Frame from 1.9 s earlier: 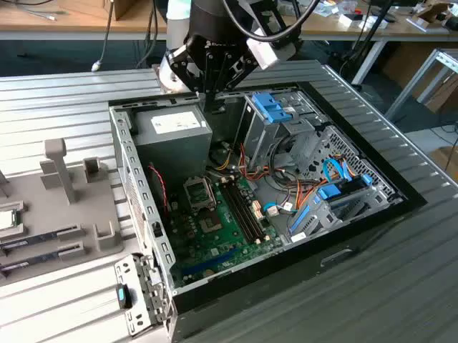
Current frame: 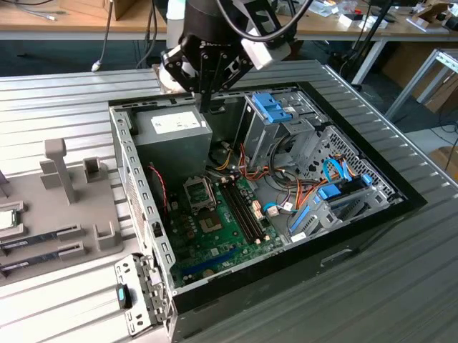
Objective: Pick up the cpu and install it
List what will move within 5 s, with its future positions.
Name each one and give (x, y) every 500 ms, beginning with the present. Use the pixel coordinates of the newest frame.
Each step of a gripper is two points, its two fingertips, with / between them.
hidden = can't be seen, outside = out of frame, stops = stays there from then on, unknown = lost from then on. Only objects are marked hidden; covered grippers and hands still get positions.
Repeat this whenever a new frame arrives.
gripper: (203, 108)/(202, 108) (202, 108)/(202, 108) (201, 108)/(201, 108) (200, 109)/(200, 109) (197, 109)/(197, 109) (197, 109)/(197, 109) (196, 109)/(196, 109) (195, 109)/(195, 109) stops

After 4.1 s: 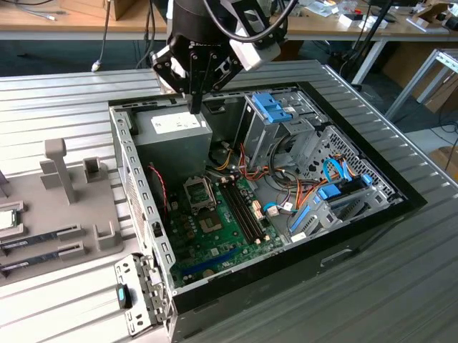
gripper: (194, 109)/(194, 109) (193, 109)/(193, 109) (192, 110)/(192, 110) (190, 110)/(190, 110) (189, 110)/(189, 110) (188, 110)/(188, 110) (187, 110)/(186, 110) (184, 111)/(183, 111) (180, 111)/(179, 111) (174, 112)/(174, 112) (169, 112)/(169, 112)

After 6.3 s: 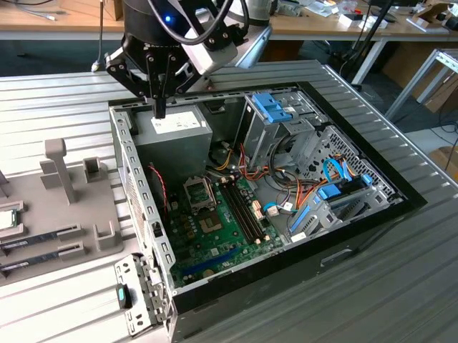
gripper: (160, 114)/(160, 114) (159, 114)/(158, 114) (157, 114)/(157, 114) (155, 114)/(154, 114) (152, 115)/(152, 115) (150, 115)/(150, 115) (148, 115)/(148, 115) (146, 115)/(145, 115) (143, 116)/(143, 116) (141, 116)/(141, 116) (139, 116)/(138, 116)

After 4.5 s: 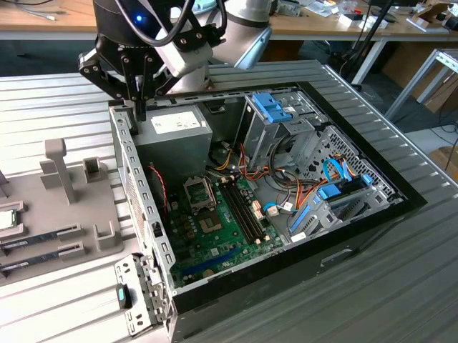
gripper: (141, 116)/(141, 116) (139, 116)/(138, 116) (137, 116)/(137, 116) (135, 117)/(135, 117) (133, 117)/(133, 117) (131, 117)/(130, 117) (128, 118)/(128, 118) (126, 118)/(126, 118) (123, 118)/(123, 118) (121, 118)/(120, 119) (119, 119)/(118, 119)

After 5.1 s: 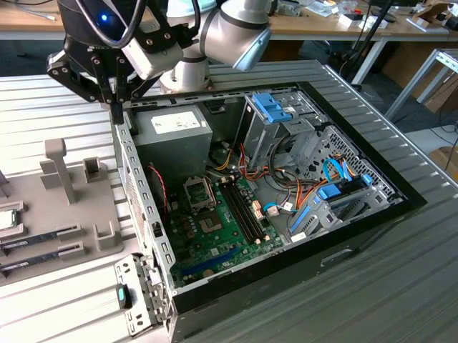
gripper: (118, 119)/(118, 119) (116, 119)/(115, 119) (113, 119)/(112, 120) (111, 120)/(110, 120) (108, 120)/(108, 120) (106, 120)/(105, 120) (102, 121)/(102, 121) (98, 121)/(98, 121) (92, 122)/(92, 122) (87, 123)/(86, 123) (83, 124)/(82, 124)

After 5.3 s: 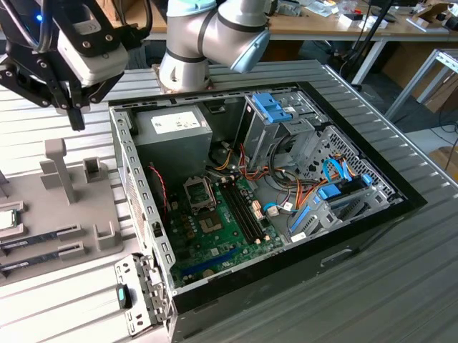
gripper: (80, 124)/(80, 124) (75, 125)/(75, 125) (73, 126)/(72, 126) (70, 127)/(69, 127) (68, 127)/(67, 127) (60, 128)/(60, 128) (54, 129)/(54, 129) (52, 129)/(51, 130) (49, 130)/(49, 130) (47, 130)/(46, 130) (44, 131)/(44, 131)

